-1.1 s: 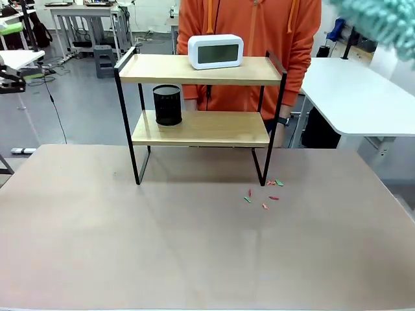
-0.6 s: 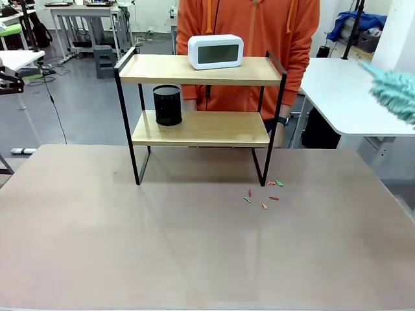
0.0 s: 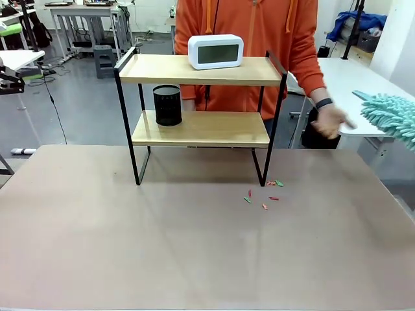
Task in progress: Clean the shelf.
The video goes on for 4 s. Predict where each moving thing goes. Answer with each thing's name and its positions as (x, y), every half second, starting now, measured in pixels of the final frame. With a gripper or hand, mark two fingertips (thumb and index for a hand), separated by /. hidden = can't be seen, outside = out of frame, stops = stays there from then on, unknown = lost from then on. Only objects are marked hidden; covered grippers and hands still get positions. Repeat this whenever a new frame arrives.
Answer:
teal fluffy duster: (403, 119) (403, 117) (403, 117) (400, 116) (366, 78) (311, 28) (259, 25) (261, 27) (261, 23)
hand on the right: (355, 127)/(341, 135) (370, 93)/(359, 99) (372, 94)/(360, 100) (369, 93)/(357, 100) (339, 84)/(330, 90) (293, 73)/(289, 78) (264, 70)/(259, 76) (262, 70)/(257, 77) (262, 65)/(257, 73)
robot's left gripper: (22, 30)/(44, 72) (22, 30)/(44, 72) (22, 30)/(44, 72) (22, 30)/(44, 72) (23, 32)/(45, 74) (69, 101)/(82, 142) (80, 106)/(91, 146) stops
robot's right gripper: (408, 132)/(409, 125) (412, 130)/(414, 123) (412, 130)/(413, 123) (411, 135)/(414, 118) (408, 139)/outside (337, 140)/(342, 100) (317, 148)/(320, 108) (321, 145)/(325, 105) (320, 145)/(325, 105)

